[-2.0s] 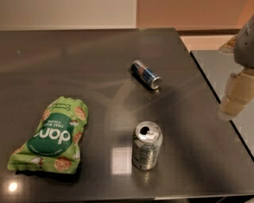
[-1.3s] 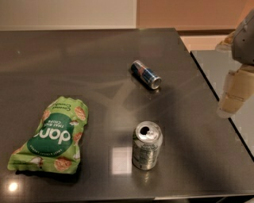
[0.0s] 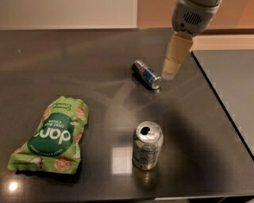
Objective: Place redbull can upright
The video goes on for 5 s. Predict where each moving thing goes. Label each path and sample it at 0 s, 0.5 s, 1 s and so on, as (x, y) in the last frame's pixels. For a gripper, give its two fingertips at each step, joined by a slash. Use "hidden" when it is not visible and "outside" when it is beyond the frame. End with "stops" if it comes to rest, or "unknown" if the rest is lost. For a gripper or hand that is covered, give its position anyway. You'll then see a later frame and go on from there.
blue and silver Red Bull can: (146, 75) (146, 75) (146, 75) (146, 75) (146, 75) (146, 75) (146, 75) (146, 73) (146, 70) (146, 67) (144, 57)
robot gripper: (167, 78)/(175, 36) (156, 75)/(173, 42) (145, 72)/(172, 48) (136, 71)/(170, 53) (131, 73)/(165, 54) (127, 74)/(162, 56) (125, 75)/(159, 57) (128, 75)/(154, 61) (131, 70)/(150, 59) (134, 65)/(147, 58) (135, 57)/(142, 50)

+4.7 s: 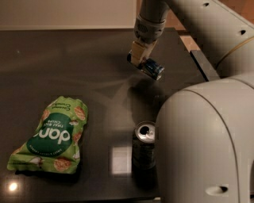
blue and silver Red Bull can: (146, 65) (143, 54) (140, 50) (138, 53) (139, 59) (139, 62) (139, 66) (138, 69) (137, 72) (136, 72) (136, 74)
robot gripper: (135, 64)/(145, 57) (134, 54)/(141, 46) (132, 51)/(138, 40) (131, 53)/(136, 39) (133, 57)/(139, 44) (135, 61)/(139, 47) (135, 65)/(140, 51) (136, 69)/(140, 55) (135, 71)/(140, 58) (134, 72)/(139, 59) (136, 77)/(138, 56)

